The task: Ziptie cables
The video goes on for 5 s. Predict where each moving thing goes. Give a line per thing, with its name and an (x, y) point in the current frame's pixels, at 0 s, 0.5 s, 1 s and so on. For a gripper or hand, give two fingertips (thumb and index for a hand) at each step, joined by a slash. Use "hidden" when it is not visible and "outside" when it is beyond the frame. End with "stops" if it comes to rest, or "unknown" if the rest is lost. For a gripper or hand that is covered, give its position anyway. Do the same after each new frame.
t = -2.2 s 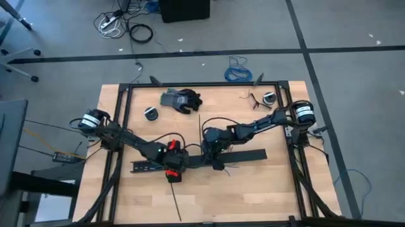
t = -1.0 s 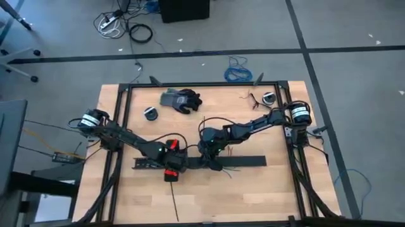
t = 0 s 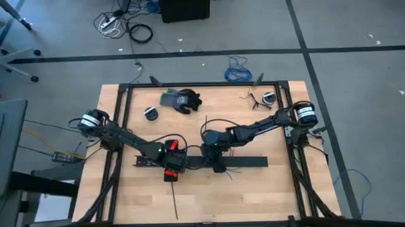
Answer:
black cable duct cover: (220, 161) (220, 162) (220, 163) (219, 164) (219, 164) (219, 164) (219, 164) (219, 160) (218, 155) stops

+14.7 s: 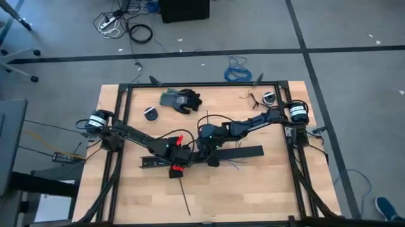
left gripper: (190, 153)/(188, 163) (187, 153)/(184, 163) (186, 153)/(184, 164) (186, 153)/(184, 164) (187, 153)/(186, 164) (187, 153)/(186, 164) stops
human hand: outside outside outside (363, 60)/(363, 66) (338, 40)/(340, 46) outside outside outside outside outside outside

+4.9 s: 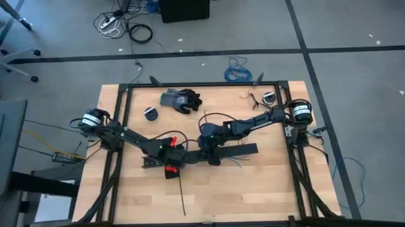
left gripper: (184, 153)/(183, 165) (184, 153)/(182, 165) (183, 153)/(181, 165) (182, 154)/(180, 166) (183, 153)/(182, 165) (182, 154)/(181, 166) (181, 154)/(179, 166) (180, 156)/(176, 168) stops

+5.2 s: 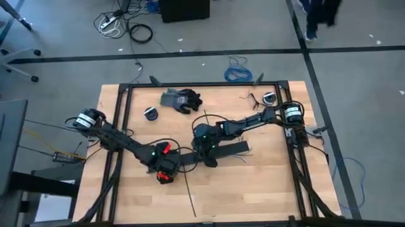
black cable duct cover: (202, 155) (202, 155) (202, 155) (201, 155) (201, 156) (196, 156) (192, 157) stops
left gripper: (178, 157)/(174, 170) (172, 157)/(168, 170) (168, 158)/(165, 170) (168, 158)/(165, 170) (168, 158)/(165, 170) (167, 158)/(164, 170) (167, 158)/(164, 170) (162, 159)/(159, 171) stops
right gripper: (196, 151)/(199, 161) (196, 151)/(199, 161) (196, 151)/(199, 161) (197, 150)/(199, 161) (197, 150)/(200, 161) (194, 151)/(196, 162) (190, 152)/(193, 163) stops

